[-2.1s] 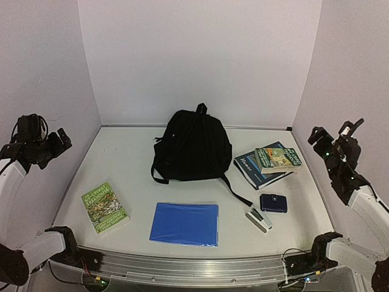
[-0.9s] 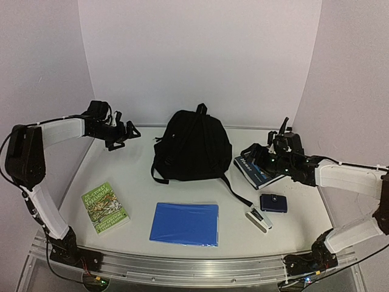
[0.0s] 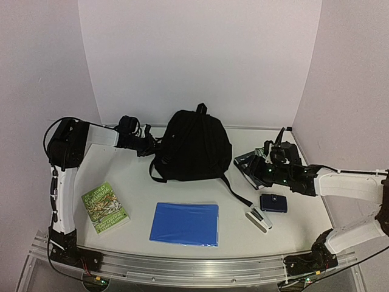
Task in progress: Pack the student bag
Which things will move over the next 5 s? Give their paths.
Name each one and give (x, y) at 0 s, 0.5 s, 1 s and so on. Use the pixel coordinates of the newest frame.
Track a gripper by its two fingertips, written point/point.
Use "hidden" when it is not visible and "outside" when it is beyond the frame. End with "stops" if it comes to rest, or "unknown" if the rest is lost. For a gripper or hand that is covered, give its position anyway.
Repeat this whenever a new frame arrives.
black backpack: (193, 148) (179, 158) (178, 163) (178, 165) (181, 167) (181, 167) (180, 166) (180, 167) (179, 169) stops
robot's left gripper: (160, 150)/(162, 149) (148, 163)/(149, 163) (151, 166)/(152, 165) (156, 168)/(157, 168) (170, 182)/(182, 176) (133, 167)/(151, 155) (144, 182)/(158, 172) (153, 181)/(154, 180) (157, 182)/(158, 182) (154, 193)/(162, 187) (137, 183)/(149, 172)
robot's right gripper: (240, 165)/(251, 172) (224, 171)/(234, 177) (202, 181)/(213, 187) (209, 175)/(212, 177) (218, 159)/(231, 162) (203, 159)/(221, 160) (193, 184)/(210, 184) (200, 184)/(201, 184) (214, 161)/(215, 161) (220, 158)/(237, 161) (185, 154)/(197, 160)

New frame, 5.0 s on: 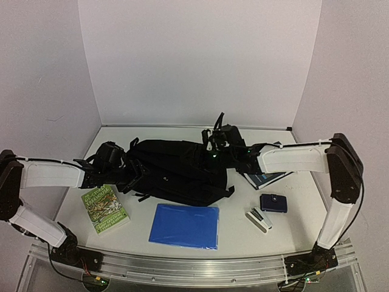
black backpack: (178, 171) (178, 171) (177, 171) (177, 171) (177, 171) (177, 171) (177, 171) (177, 172) (173, 171) (169, 169) (178, 168)
robot's left gripper: (137, 183)/(149, 172) (140, 185)/(146, 179) (143, 185)/(146, 181) (145, 183)/(146, 183) (146, 184)/(146, 183) (146, 184)/(146, 184) (146, 184)/(146, 184) (145, 185)/(145, 185) (138, 183)/(139, 183) (135, 181)/(135, 181) (143, 172)/(144, 171)
robot's right gripper: (182, 158)/(193, 164) (173, 172)/(181, 178) (171, 176)/(177, 181) (171, 174)/(175, 179) (172, 175)/(176, 181) (168, 175)/(171, 180) (171, 179)/(171, 179) (180, 180)/(180, 180) (193, 179)/(193, 179) (202, 184)/(202, 184) (203, 187)/(203, 187)

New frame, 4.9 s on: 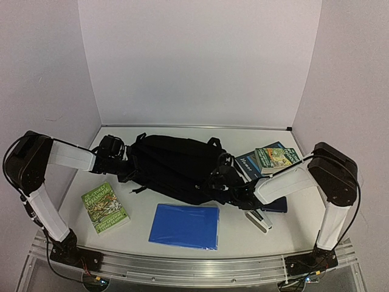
robot's left gripper: (143, 173)/(143, 172) (137, 174)/(146, 165) (154, 185)/(165, 174) (160, 185)/(164, 180) (162, 183)/(163, 182) (162, 184)/(162, 184) (161, 184)/(161, 184) (159, 183)/(159, 183) (156, 178)/(157, 178) (134, 166)/(148, 158) (129, 172)/(143, 162)
robot's right gripper: (204, 186)/(204, 186) (195, 181)/(206, 185) (187, 169)/(199, 171) (179, 179)/(189, 178) (179, 182)/(190, 178) (176, 183)/(188, 177) (182, 178)/(193, 173) (185, 173)/(185, 173) (182, 170)/(182, 170) (196, 151)/(214, 154) (269, 177)/(280, 187)

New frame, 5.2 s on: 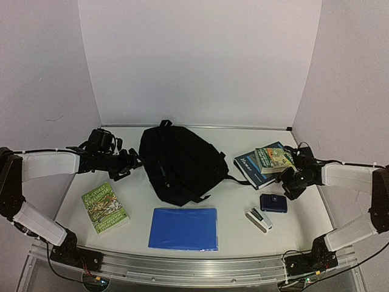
navy wallet: (274, 203) (272, 203) (270, 203) (270, 202) (268, 200) (265, 196) (263, 171) (234, 147) (205, 124) (203, 126) (199, 124)
robot's left gripper: (129, 172)/(143, 162) (128, 176)/(142, 165) (128, 177)/(142, 166) (128, 176)/(142, 165) (129, 176)/(143, 165) (129, 176)/(143, 165) (148, 164)/(161, 154) (178, 151)/(187, 141) (190, 146)/(198, 136) (194, 134)/(197, 127) (193, 131)/(194, 130)
robot's right gripper: (276, 181)/(285, 193) (282, 197)/(289, 211) (283, 196)/(288, 208) (277, 197)/(284, 209) (272, 199)/(278, 211) (273, 200)/(273, 201) (271, 174)/(271, 174) (235, 138)/(235, 138) (218, 129)/(218, 129) (214, 131)/(214, 131) (211, 132)/(215, 141)

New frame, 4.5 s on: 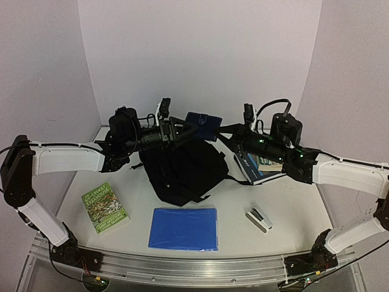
navy wallet: (202, 127) (198, 124) (194, 121) (191, 122) (189, 128) (185, 148) (182, 172) (181, 176) (181, 179) (169, 177) (151, 173)
robot's left gripper: (194, 134)/(197, 127) (193, 131)/(194, 130) (188, 125)/(188, 123) (187, 126)/(187, 124) (175, 143)/(180, 131) (158, 153)/(166, 147) (172, 172)/(177, 169) (180, 180)/(182, 177) (181, 180)/(181, 179) (181, 175)/(182, 174) (140, 158)/(143, 155)
robot's right gripper: (214, 131)/(214, 131) (211, 131)/(215, 142) (205, 132)/(209, 145) (197, 127)/(199, 132) (197, 132)/(198, 133) (193, 151)/(194, 151) (192, 172)/(193, 172) (191, 177)/(192, 178) (191, 178)/(191, 179) (187, 175)/(194, 176) (174, 158)/(189, 157)

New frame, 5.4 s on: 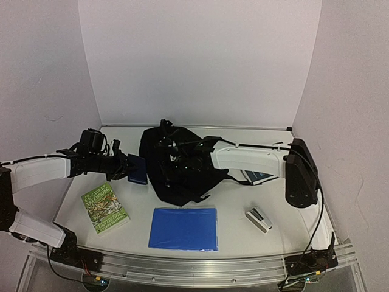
navy wallet: (137, 169) (137, 170) (136, 169) (142, 169) (147, 170) (153, 170) (157, 171) (159, 172) stops
robot's left gripper: (135, 170)/(138, 167) (134, 171)/(137, 168) (134, 171)/(136, 167) (141, 167)/(144, 163) (146, 163)/(148, 160) (152, 172)/(155, 168) (157, 174)/(159, 170) (159, 174)/(161, 170) (163, 172)/(166, 169) (156, 175)/(164, 167) (160, 173)/(162, 171)
robot's right gripper: (166, 173)/(177, 171) (162, 169)/(173, 166) (173, 172)/(173, 171) (174, 170)/(175, 170) (171, 172)/(171, 172) stops

